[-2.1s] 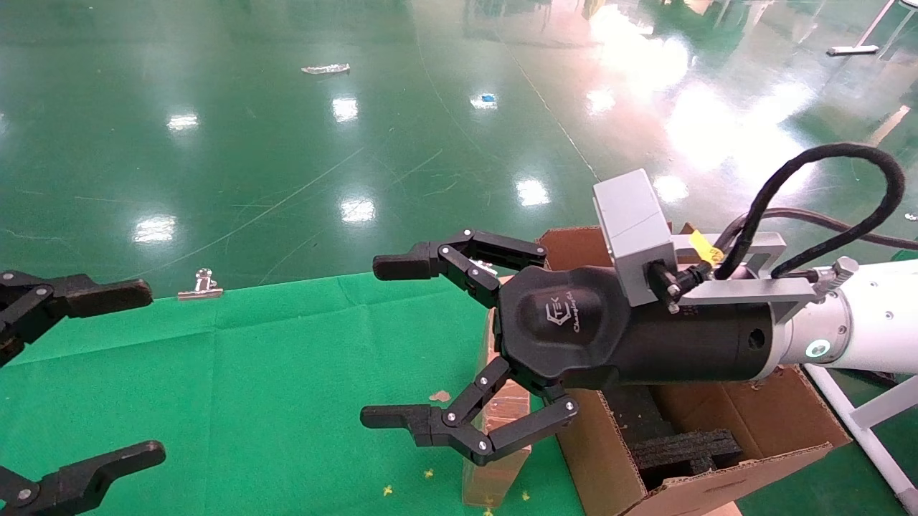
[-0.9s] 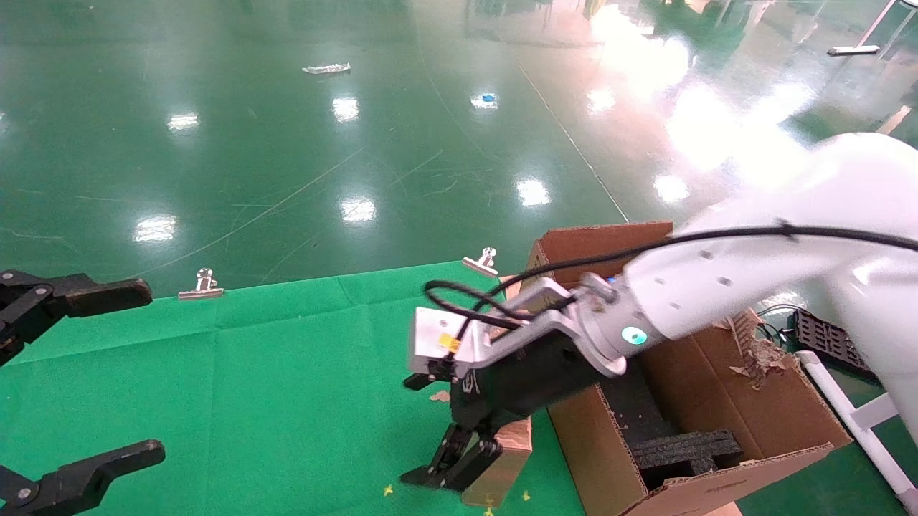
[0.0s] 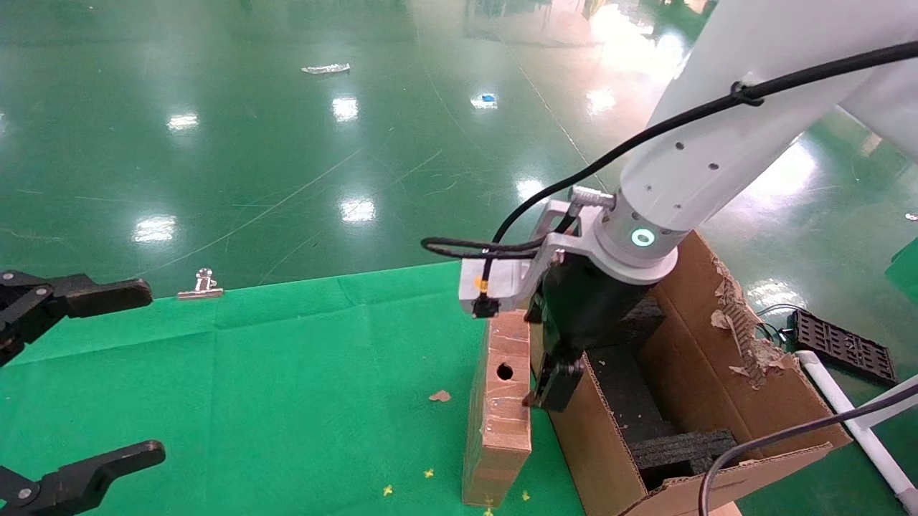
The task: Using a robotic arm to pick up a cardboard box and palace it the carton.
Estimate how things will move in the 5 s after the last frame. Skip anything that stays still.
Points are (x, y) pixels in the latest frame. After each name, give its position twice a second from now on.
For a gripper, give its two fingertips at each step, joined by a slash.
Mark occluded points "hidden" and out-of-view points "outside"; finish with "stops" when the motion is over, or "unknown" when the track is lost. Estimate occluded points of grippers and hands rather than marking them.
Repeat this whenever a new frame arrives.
small brown cardboard box: (496, 407) (496, 407) (496, 407) (496, 407) (501, 407) (511, 386) (537, 302) (649, 175) (717, 307) (722, 351) (709, 366)
robot's right gripper: (494, 395)/(495, 329) (494, 412)/(505, 348) (475, 389)/(521, 360) (464, 393)/(514, 374) (469, 399)/(515, 379) (478, 394)/(512, 377) (495, 306)/(508, 296) (612, 173)/(624, 167) (690, 272)/(701, 269) (712, 323)/(724, 320) (698, 345)/(709, 343)

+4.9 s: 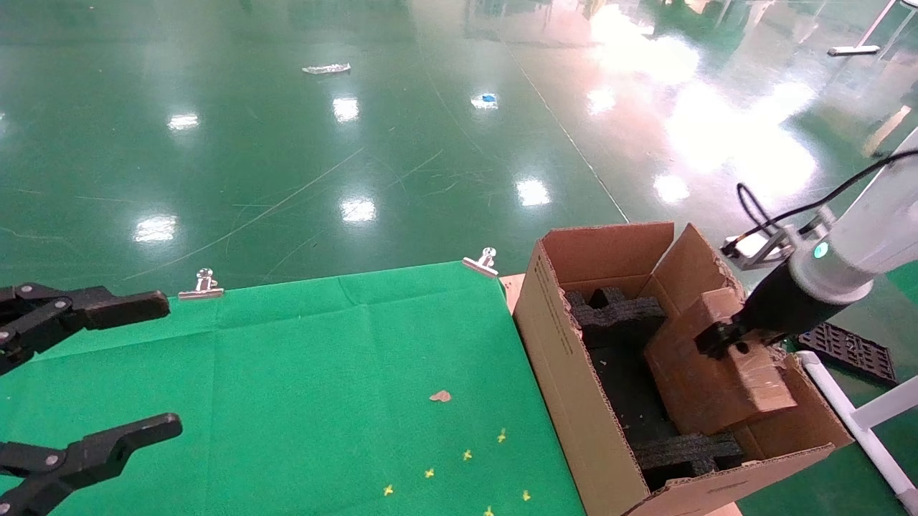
small brown cardboard box: (714, 364) (688, 371) (694, 380) (694, 371) (697, 374) (682, 380) (667, 386) stops
robot's right gripper: (704, 342)/(715, 340) (672, 360)/(681, 359) (679, 372)/(687, 371) (678, 367)/(696, 364) (667, 337)/(703, 330) (668, 226)/(715, 215) (619, 181)/(662, 168) (494, 239)/(526, 218) (407, 282)/(433, 244) (359, 331)/(378, 256) (351, 411)/(361, 281)

